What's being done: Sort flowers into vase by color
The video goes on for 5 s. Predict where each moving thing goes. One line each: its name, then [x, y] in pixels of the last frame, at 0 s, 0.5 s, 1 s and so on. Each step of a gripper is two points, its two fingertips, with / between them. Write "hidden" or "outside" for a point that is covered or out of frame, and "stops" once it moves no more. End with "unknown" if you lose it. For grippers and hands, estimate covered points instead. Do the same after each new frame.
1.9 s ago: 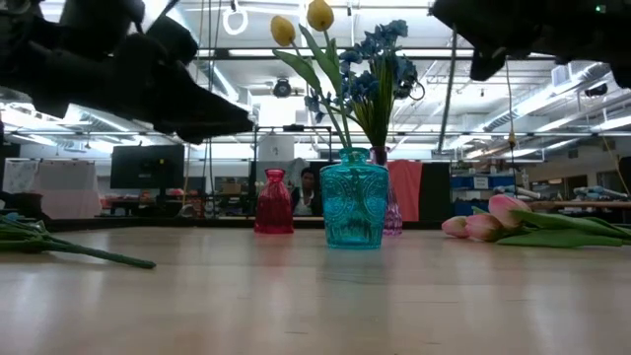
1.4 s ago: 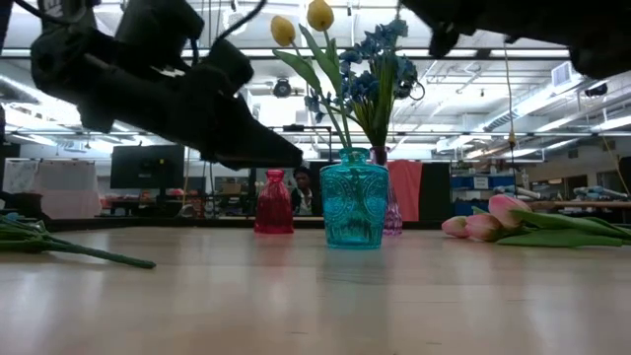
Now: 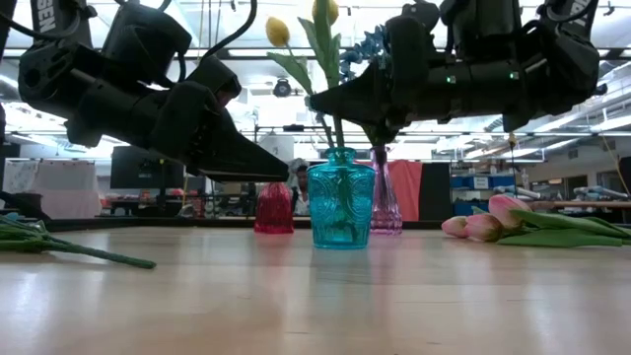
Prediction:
teal glass vase: [341, 200] [342, 198] [342, 199] [342, 199] [347, 200] [352, 201] stops
long yellow tulip: [331, 84] [314, 89] [298, 97] [296, 97] [327, 89] [357, 82] [370, 79] stops
yellow tulip: [315, 106] [315, 131] [304, 130] [312, 130] [321, 124] [331, 117] stops
yellow tulip: [336, 97] [323, 113] [314, 118] [321, 118] [328, 111] [335, 103] stops
robot's left gripper: [286, 176]/[285, 170] [287, 174]/[286, 167] [287, 175]/[285, 169] [287, 176]/[285, 172] [294, 168]/[293, 163] [294, 169]/[293, 164] [272, 144]/[268, 135] [253, 136]/[245, 129] [237, 110]/[227, 99] [236, 113]/[226, 105] [231, 124]/[220, 117]
robot's right gripper: [313, 101]/[313, 102] [315, 128]/[319, 136] [315, 128]/[320, 138] [319, 138]/[324, 146] [331, 144]/[337, 146] [341, 107]/[347, 109] [376, 98]/[378, 101] [427, 111]/[426, 119] [475, 158]/[478, 170] [617, 202]/[618, 208] outside

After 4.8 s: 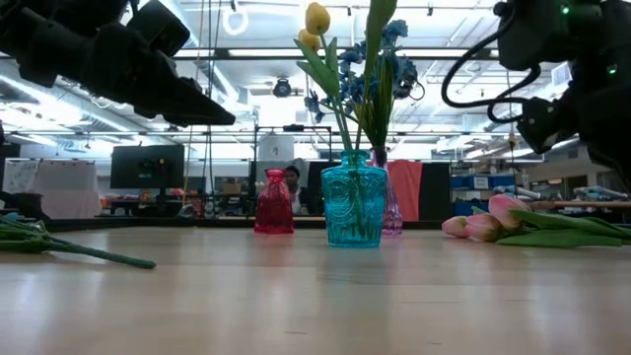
pink tulip: [562, 222] [561, 222] [561, 207] [525, 142] [472, 67] [467, 15] [431, 22] [372, 9] [334, 8] [321, 8] [328, 8]
robot's left gripper: [233, 120]/[222, 113] [230, 126]/[219, 120] [231, 117]/[219, 109] [233, 112]/[223, 102] [249, 80]/[245, 64] outside outside outside outside outside outside
robot's right gripper: outside outside outside [550, 166]/[551, 166] [463, 79]/[463, 80] outside outside outside outside outside outside

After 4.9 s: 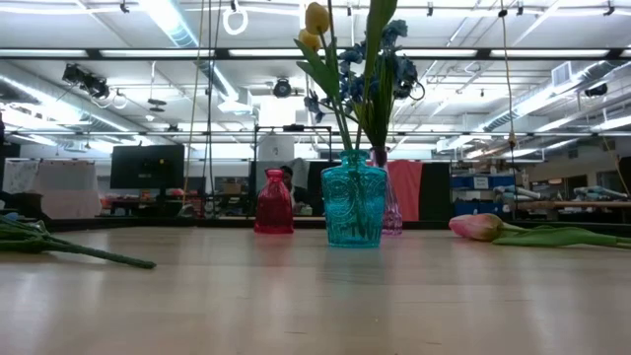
pink tulip: [330, 8] [317, 8] [269, 12] [264, 36] [272, 76] [285, 112] [302, 118] [310, 120] stops
pink tulip: [547, 236] [547, 236] [547, 236] [547, 236] [547, 236] [547, 236] [547, 236] [547, 236] [547, 236] [566, 238] [561, 237]
robot's left gripper: outside outside outside [268, 52]/[268, 52] [275, 102]/[275, 102] [286, 138]/[286, 138] [289, 148]/[290, 145] [276, 132]/[276, 127] [248, 115]/[247, 107] stops
robot's right gripper: outside outside outside outside/[403, 12] [401, 17]/[402, 27] [405, 69]/[408, 74] [407, 85]/[410, 90] [430, 116]/[433, 125] [546, 210]/[551, 218] [604, 220]/[609, 223] outside

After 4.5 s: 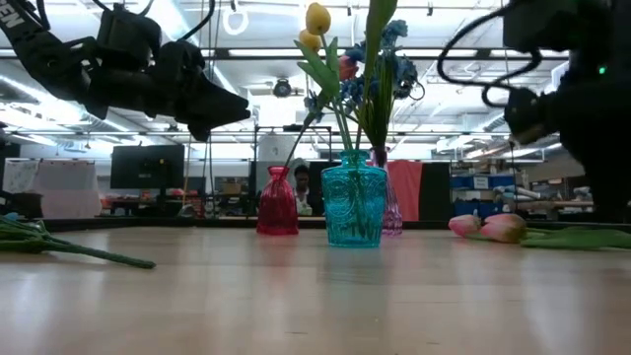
pink tulip: [566, 238] [561, 237] [557, 237] [556, 203] [531, 148] [519, 113] [478, 45] [436, 14] [383, 8] [345, 5] [336, 5]
pink tulip: [533, 234] [530, 234] [527, 234] [521, 233] [513, 235] stops
robot's left gripper: [250, 113]/[248, 104] [250, 115]/[248, 106] [249, 118]/[247, 109] [249, 118]/[247, 109] [247, 124]/[246, 115] [247, 118]/[244, 108] [260, 75]/[257, 64] [281, 7]/outside outside outside outside
robot's right gripper: [604, 220]/[609, 223] outside outside outside [557, 161]/[558, 161] [531, 127]/[531, 128] [460, 30]/[460, 31] outside outside outside outside

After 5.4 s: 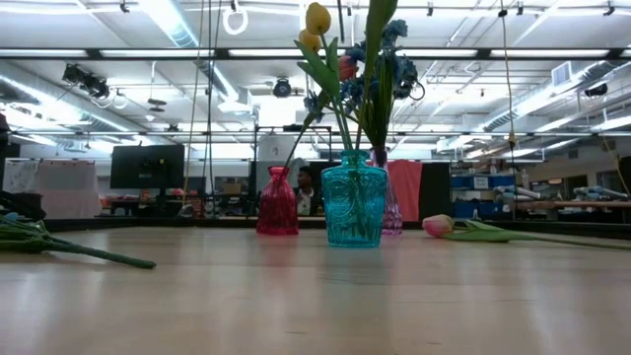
pink tulip: [339, 6] [340, 6] [329, 6] [289, 5] [249, 10] [261, 38] [278, 68] [268, 87] [263, 98] [265, 105] [264, 112]
robot's left gripper: outside outside outside outside outside [265, 38]/[265, 37] [285, 78]/[285, 78] [275, 97]/[275, 97] [276, 114]/[276, 114] [283, 135]/[284, 135] [277, 142]/[279, 138]
robot's right gripper: outside outside outside outside outside outside/[424, 2] outside/[422, 14] outside/[421, 18] outside/[421, 18] outside/[421, 19] [416, 10]/[419, 33]

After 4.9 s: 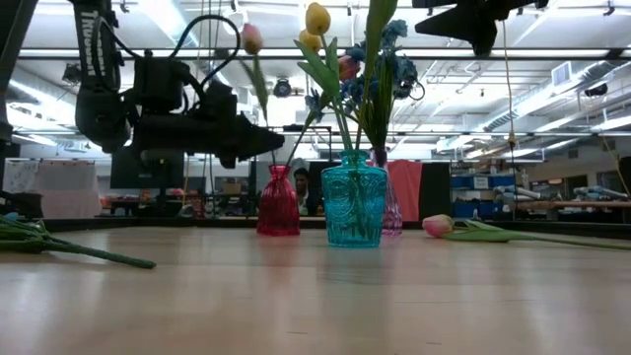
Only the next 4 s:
pink tulip: [266, 110] [254, 120] stops
pink tulip: [513, 235] [513, 235] [513, 235] [513, 235] [499, 163] [485, 91] [471, 20] hidden [331, 5]
robot's left gripper: [282, 143]/[284, 140] [257, 143]/[259, 138] [252, 148]/[254, 143] [240, 142]/[241, 138] [241, 140]/[242, 135] [229, 72]/[215, 59] [262, 8]/outside outside outside
robot's right gripper: [414, 4]/[416, 28] [451, 106]/[459, 118] [512, 206]/[519, 208] [549, 242]/[554, 240] [557, 248]/[558, 248] [520, 155]/[520, 155] [460, 11]/[460, 12] outside outside

